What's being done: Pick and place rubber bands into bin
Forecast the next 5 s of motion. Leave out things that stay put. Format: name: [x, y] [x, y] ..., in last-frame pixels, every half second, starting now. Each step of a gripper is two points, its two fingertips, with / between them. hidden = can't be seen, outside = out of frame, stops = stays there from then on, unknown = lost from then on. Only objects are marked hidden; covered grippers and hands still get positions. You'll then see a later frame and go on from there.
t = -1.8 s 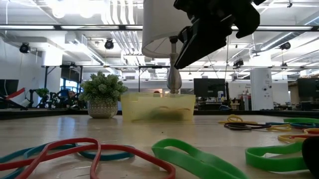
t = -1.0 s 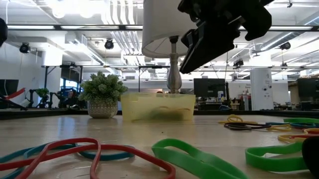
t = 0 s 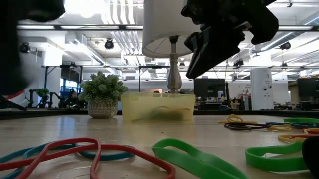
black rubber band: [21, 82] [140, 51] [150, 71] [153, 85] [152, 108] [152, 113] stops
yellow rubber band: [237, 120] [237, 120] [237, 120] [237, 120] [237, 120] [237, 120] [237, 120] [237, 120] [237, 120] [237, 120] [230, 116]
robot's left gripper: [19, 60]/[19, 60] [136, 44]/[136, 44] [150, 66]/[150, 66] [150, 78]/[151, 79] [152, 77]/[153, 80] [141, 52]/[141, 54] [125, 11]/[125, 12] [120, 22]/[120, 23] [114, 31]/[114, 33] stops
robot's right gripper: [192, 76]/[189, 77] [205, 87]/[203, 86] [206, 88]/[205, 87] [208, 92]/[207, 91] [211, 95]/[209, 94] [223, 105]/[221, 104] [234, 113]/[232, 112] [234, 113]/[232, 112] [235, 120]/[232, 117] [236, 123]/[235, 121] [229, 116]/[229, 116]

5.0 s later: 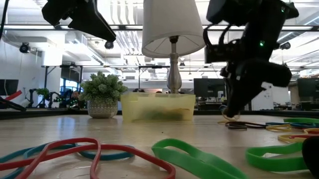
yellow rubber band: [230, 116] [202, 96] [182, 84] [169, 80] [171, 92] [172, 104] [170, 110] stops
green rubber band: [302, 121] [302, 121] [302, 121] [302, 121] [302, 121] [302, 121] [302, 121] [302, 121] [286, 108] [248, 77] [201, 41]
robot's left gripper: [114, 31]/[114, 32] [114, 31]/[114, 33] [114, 31]/[114, 33] [112, 30]/[112, 32] [112, 30]/[112, 32] [111, 33]/[110, 35] [111, 33]/[110, 35] [110, 35]/[109, 37] stops
robot's right gripper: [229, 116]/[229, 116] [196, 80]/[196, 80] [170, 37]/[170, 37] [162, 59]/[162, 59] [164, 71]/[164, 71] [186, 82]/[186, 82] [228, 89]/[225, 89] [303, 118]/[295, 116] [317, 123]/[313, 122] [307, 105]/[307, 105] [202, 39]/[202, 39]

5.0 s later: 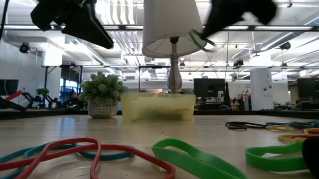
green rubber band: [201, 41] [183, 66] [167, 88] [166, 97] [165, 105] [163, 112] stops
red rubber band: [86, 159] [86, 159] [86, 159] [86, 159] [86, 159] [86, 159] [85, 158] [84, 158] [103, 141] [123, 124] [123, 128]
blue rubber band: [63, 158] [63, 158] [63, 158] [63, 158] [63, 158] [63, 158] [63, 156] [64, 155] [90, 137] [117, 120] [116, 126]
robot's left gripper: [111, 37]/[110, 39] [111, 37]/[111, 39] [114, 37]/[113, 39] [122, 34]/[120, 34] [97, 58]/[83, 52] [103, 95]/[87, 92] [96, 122]/[78, 122] [88, 130]/[81, 131] [100, 96]/[99, 96] [130, 94]/[130, 94] [126, 101]/[125, 102]
robot's right gripper: [202, 39]/[202, 39] [168, 59]/[168, 59] [166, 82]/[166, 82] [166, 80]/[167, 81] [193, 60]/[188, 63] [211, 46]/[206, 48] [213, 46]/[209, 47] [213, 46]/[209, 48] stops

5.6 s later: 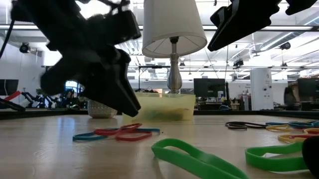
red rubber band: [123, 132] [123, 132] [123, 132] [129, 123] [146, 101] [162, 78] [167, 77] [168, 79] [168, 81] [168, 83] [167, 86]
robot's left gripper: [136, 103]/[134, 106] [134, 115]/[131, 119] [136, 120]/[135, 122] [148, 97]/[148, 97] [162, 10]/[162, 10] [161, 22]/[161, 22] [162, 52]/[162, 52] [164, 49]/[164, 49] [159, 49]/[159, 49] [163, 56]/[163, 56] [162, 61]/[163, 61]
robot's right gripper: [213, 49]/[210, 50] [215, 52]/[212, 53] [215, 53]/[212, 53] [215, 53]/[213, 54] [217, 56]/[214, 56] stops

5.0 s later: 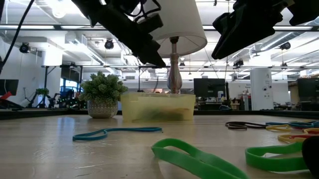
red rubber band: [167, 86] [164, 109] stops
green rubber band: [280, 157] [280, 157] [280, 157] [280, 157] [280, 157] [280, 157] [280, 156] [256, 136] [191, 67] [172, 69] [172, 86]
yellow rubber band: [301, 137] [301, 137] [301, 137] [301, 137] [301, 137] [301, 137] hidden [282, 125] [277, 135] [276, 137] [276, 137]
red rubber band: [307, 136] [307, 136] [307, 136] [307, 136] [307, 136] [307, 136] [307, 136] [303, 134] [297, 134] stops
robot's left gripper: [162, 61]/[163, 61] [155, 62]/[156, 63] [134, 52]/[132, 51] [110, 44]/[104, 42] [105, 52]/[99, 51] [103, 56]/[96, 55] [103, 56]/[96, 55] [103, 56]/[96, 55] [102, 57]/[96, 56] [102, 58]/[95, 57] [99, 63]/[92, 62]
robot's right gripper: [217, 57]/[214, 58] [218, 59]/[215, 59] [225, 67]/[222, 68] [222, 45]/[213, 49] [260, 104]/[247, 107] [290, 138]/[274, 138] [304, 165]/[287, 162] [261, 139]/[261, 139] [186, 53]/[186, 53] [169, 67]/[169, 67] [169, 81]/[169, 81]

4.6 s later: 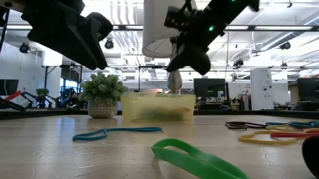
blue rubber band: [117, 133] [117, 133] [117, 133] [117, 133] [117, 133] [117, 133] [117, 133] [116, 133] [112, 132] [102, 128] [119, 113]
green rubber band: [171, 74] [172, 88] [168, 96] [164, 109] stops
robot's left gripper: [102, 58]/[95, 57] [99, 63]/[92, 63] [99, 63]/[92, 63] [100, 62]/[93, 62] [109, 55]/[103, 53] [114, 93]/[110, 93] [120, 112]/[117, 113] [114, 124]/[111, 126] [103, 132]/[102, 132] [102, 112]/[102, 112] [133, 63]/[133, 63]
robot's right gripper: [168, 70]/[168, 70] [170, 83]/[170, 82] [170, 89]/[170, 88] [169, 90]/[170, 88] [168, 68]/[169, 67] [197, 27]/[194, 30] [216, 22]/[210, 25] [215, 19]/[210, 22] [214, 18]/[210, 22] [215, 21]/[211, 23] [215, 22]/[211, 24]

